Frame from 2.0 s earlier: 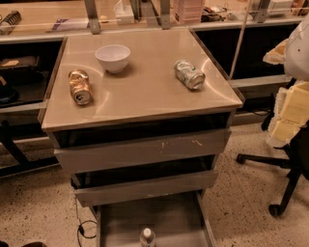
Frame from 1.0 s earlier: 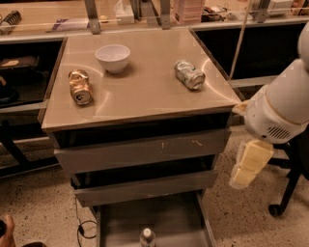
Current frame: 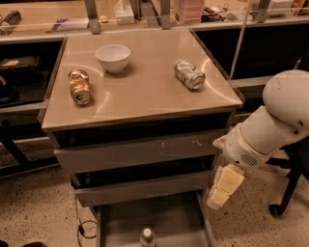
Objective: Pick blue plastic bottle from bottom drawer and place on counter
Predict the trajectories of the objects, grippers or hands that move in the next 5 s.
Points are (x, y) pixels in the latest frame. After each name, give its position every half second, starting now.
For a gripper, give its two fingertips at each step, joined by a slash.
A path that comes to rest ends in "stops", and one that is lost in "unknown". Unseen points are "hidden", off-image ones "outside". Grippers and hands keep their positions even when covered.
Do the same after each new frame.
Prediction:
robot gripper: (213, 143)/(212, 205) (206, 158)/(203, 215) (199, 174)/(193, 226) (192, 185)/(183, 233) (183, 190)/(173, 236) (177, 194)/(166, 240) (175, 199)/(163, 245) (175, 206)/(166, 245) (175, 210)/(166, 245) (172, 217)/(163, 245) (166, 219)/(157, 245)

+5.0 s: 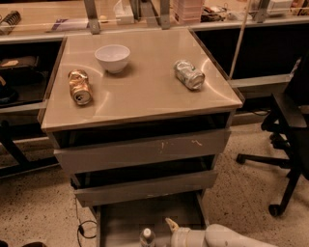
robot gripper: (166, 219)/(157, 245) (165, 219)/(156, 245) (161, 220)/(152, 245) (158, 220)/(148, 245) (154, 221)/(145, 245) (153, 219)/(143, 245) (149, 222)/(140, 245) (143, 228)/(136, 245) (142, 229)/(137, 243) stops

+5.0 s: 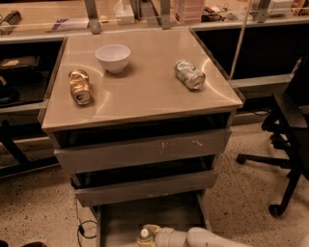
clear plastic bottle with white cap: (146, 239) (147, 235) (147, 229) (148, 223) (147, 214) (147, 205) (147, 197) (144, 184) (143, 174) (142, 166) (143, 156)
robot gripper: (143, 227)/(137, 241) (144, 221)/(137, 235) (144, 214)/(137, 228) (144, 207)/(137, 221) (143, 199)/(136, 213) (143, 189)/(136, 204) (143, 182)/(135, 198) (139, 169)/(130, 186) (137, 159)/(128, 177) (136, 150)/(127, 170) (138, 140)/(127, 161)

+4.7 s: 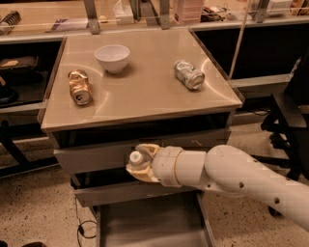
clear plastic bottle with white cap: (142, 163) (144, 153) (143, 142) (142, 129) (144, 102) (145, 80) (143, 79) (143, 66) (143, 59) stops
robot gripper: (136, 148)/(127, 167) (139, 136)/(128, 157) (139, 123)/(126, 148) (138, 110)/(124, 137) (140, 81)/(125, 109) (139, 55)/(125, 85) (137, 54)/(122, 84) (139, 38)/(122, 65) (142, 31)/(124, 55) (144, 31)/(126, 52) (143, 32)/(126, 53)

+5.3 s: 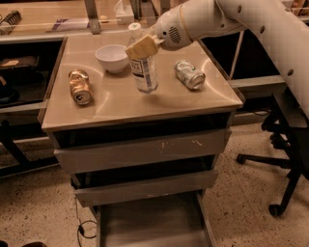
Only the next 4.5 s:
clear plastic bottle with white cap: (143, 59) (144, 62) (144, 64) (145, 65) (146, 65) (146, 65) (145, 65) stops
robot gripper: (142, 32)/(126, 52) (144, 34)/(128, 54) (145, 36)/(129, 56) (146, 37)/(131, 56) (147, 37)/(132, 56) (148, 38)/(133, 55) (149, 38)/(134, 55) (149, 38)/(134, 55) (148, 39)/(133, 58) (146, 40)/(131, 61)

